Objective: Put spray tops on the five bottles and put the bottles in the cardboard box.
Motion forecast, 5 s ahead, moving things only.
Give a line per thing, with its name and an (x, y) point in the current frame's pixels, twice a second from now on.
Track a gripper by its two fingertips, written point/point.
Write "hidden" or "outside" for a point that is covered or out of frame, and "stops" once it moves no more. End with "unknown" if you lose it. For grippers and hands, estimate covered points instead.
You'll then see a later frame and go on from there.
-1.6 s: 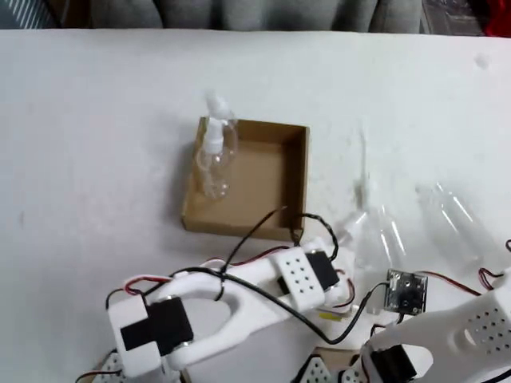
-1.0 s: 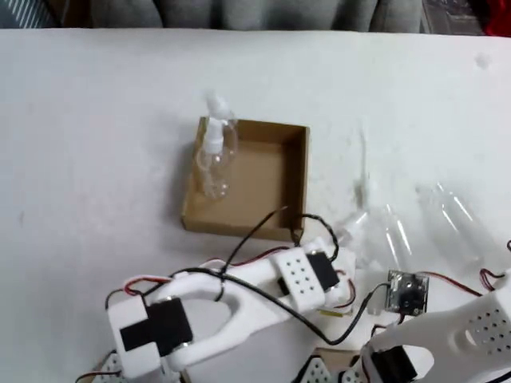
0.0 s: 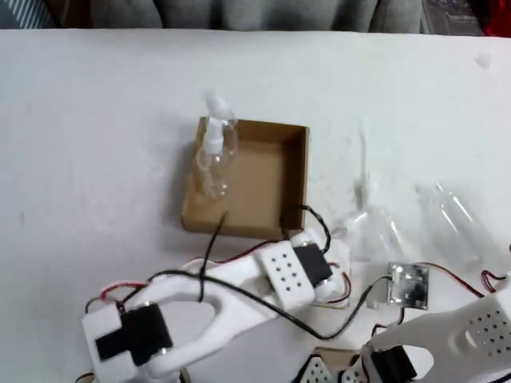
clear plastic bottle: (388, 241) (412, 230) (427, 223) (428, 222) (428, 222) (428, 222) (428, 222) (429, 221) (431, 221) (430, 221) (426, 222)
clear plastic bottle: (457, 223) (478, 190) (485, 178) (476, 194) (477, 193) (478, 191) (478, 191) (477, 192) stops
left gripper: (332, 263)/(328, 302) (331, 264)/(326, 303) (330, 264)/(324, 302) (330, 263)/(323, 302) (333, 265)/(328, 304) (329, 262)/(323, 302) (323, 259)/(316, 299) (323, 259)/(316, 299) (323, 259)/(316, 299) (331, 259)/(325, 298) (350, 258)/(347, 295)
right gripper: outside outside outside (499, 243)/(509, 252) (486, 235)/(499, 246) (483, 233)/(497, 244) (483, 233)/(497, 244) (471, 235)/(487, 245) (459, 237)/(477, 245) (450, 239)/(469, 247) (444, 242)/(464, 251)

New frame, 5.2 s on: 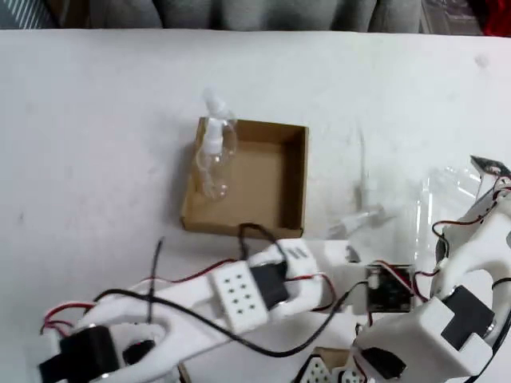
clear plastic bottle: (339, 278) (346, 279) (351, 280) (346, 280) (339, 278) (340, 278) (342, 278) (345, 279) (350, 287) (343, 280) (312, 254)
left gripper: (358, 258)/(356, 294) (360, 270)/(357, 292) (361, 277)/(358, 287) (353, 258)/(353, 275) (349, 252)/(345, 287) (349, 260)/(337, 306) (343, 257)/(332, 303) (335, 258)/(327, 301) (342, 266)/(333, 306) (338, 260)/(330, 300) (319, 236)/(314, 273)
right gripper: (442, 243)/(461, 252) (465, 246)/(483, 255) (484, 247)/(500, 257) outside outside outside outside outside outside outside outside

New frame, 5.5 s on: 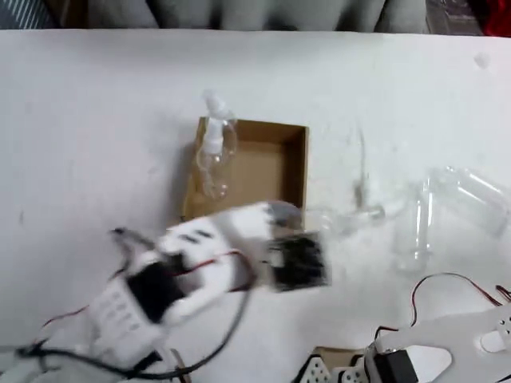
clear plastic bottle: (281, 229) (210, 222) (140, 215) (121, 218) (124, 216) (134, 221) (135, 222) (136, 225) (133, 235) (130, 231) (130, 229)
left gripper: (300, 211)/(299, 247) (211, 213)/(230, 235) (122, 214)/(161, 223) (100, 220)/(142, 227) (103, 223)/(146, 232) (114, 221)/(164, 232) (116, 209)/(172, 220) (117, 204)/(184, 223) (107, 203)/(170, 219) (113, 214)/(172, 234) (113, 215)/(163, 228)

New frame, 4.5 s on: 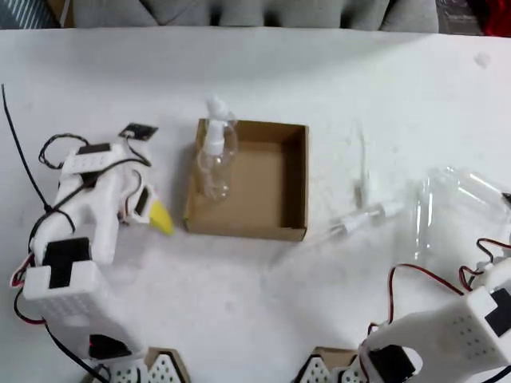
clear plastic bottle: (130, 231) (130, 229) (131, 227) (132, 225) (132, 224) (132, 223) (132, 223) (132, 223) (132, 223) (132, 223) (131, 215)
left gripper: (113, 214)/(172, 234) (113, 215)/(163, 228) (115, 216)/(161, 227) (115, 215)/(160, 224) (114, 214)/(159, 222) (114, 214)/(159, 221) (114, 214)/(159, 221) (114, 214)/(159, 221) (114, 214)/(159, 221) (114, 214)/(159, 221) (113, 206)/(158, 213)
right gripper: outside (487, 273)/(503, 287) (441, 254)/(462, 269) (398, 236)/(424, 246) (358, 220)/(389, 222) (350, 211)/(381, 212) (350, 210)/(381, 213) (352, 223)/(382, 234) (348, 214)/(377, 232) (342, 217)/(367, 231) (350, 213)/(370, 223)

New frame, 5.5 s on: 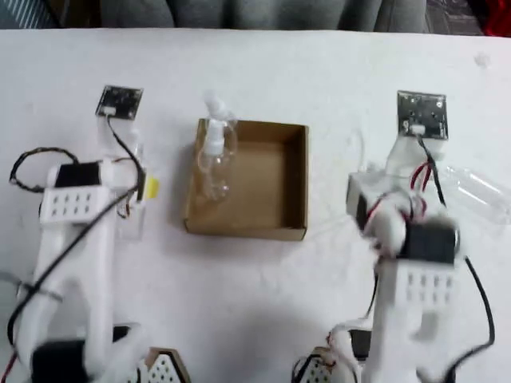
clear plastic bottle: (128, 190) (138, 191) (134, 192) (133, 200) (138, 200) (144, 201) stops
white spray top with tube: (354, 199) (308, 164) (266, 163) (244, 151) (177, 125) (110, 98) (116, 86) (123, 74) (127, 82) (117, 75) (121, 77)
left gripper: (109, 183)/(156, 188) (124, 172)/(173, 183) (120, 170)/(169, 180) (118, 175)/(170, 183) (124, 176)/(174, 185) (131, 178)/(177, 188) stops
right gripper: (359, 185)/(383, 187) (297, 136)/(334, 131) (256, 144)/(305, 134) (235, 138)/(283, 123) (156, 111)/(194, 90) (77, 84)/(106, 57) (83, 69)/(115, 43) (88, 55)/(123, 29) (95, 63)/(126, 39) (84, 53)/(115, 30) (89, 56)/(119, 34)

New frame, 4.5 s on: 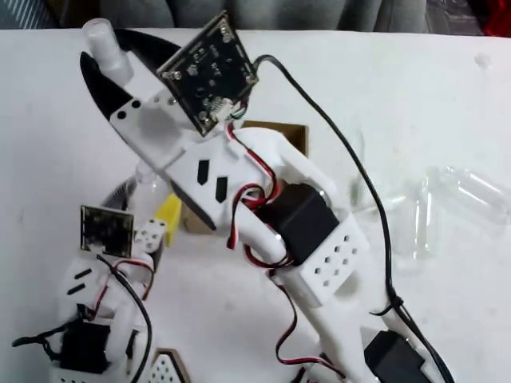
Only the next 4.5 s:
clear plastic bottle: (145, 199) (145, 199) (145, 199) (146, 199) (147, 200) (147, 201) (146, 201) (152, 195) (159, 188) (164, 182)
white spray top with tube: (117, 75) (121, 77) (127, 64) (135, 90) (142, 116) (149, 141) (146, 153) (150, 154) (156, 151) (161, 149)
left gripper: (133, 177)/(178, 188) (133, 177)/(178, 187) (133, 177)/(179, 185) (133, 178)/(179, 186) (133, 178)/(180, 187) (134, 178)/(180, 189) (132, 179)/(179, 189) (137, 170)/(185, 179) (143, 159)/(194, 165) (148, 151)/(200, 155)
right gripper: (84, 53)/(115, 30) (89, 56)/(119, 34) (97, 37)/(128, 18) (108, 69)/(138, 53) (119, 101)/(148, 88) (129, 129)/(160, 118) (123, 136)/(161, 129) (190, 161)/(228, 154) (274, 191)/(311, 184) (342, 215)/(377, 207)

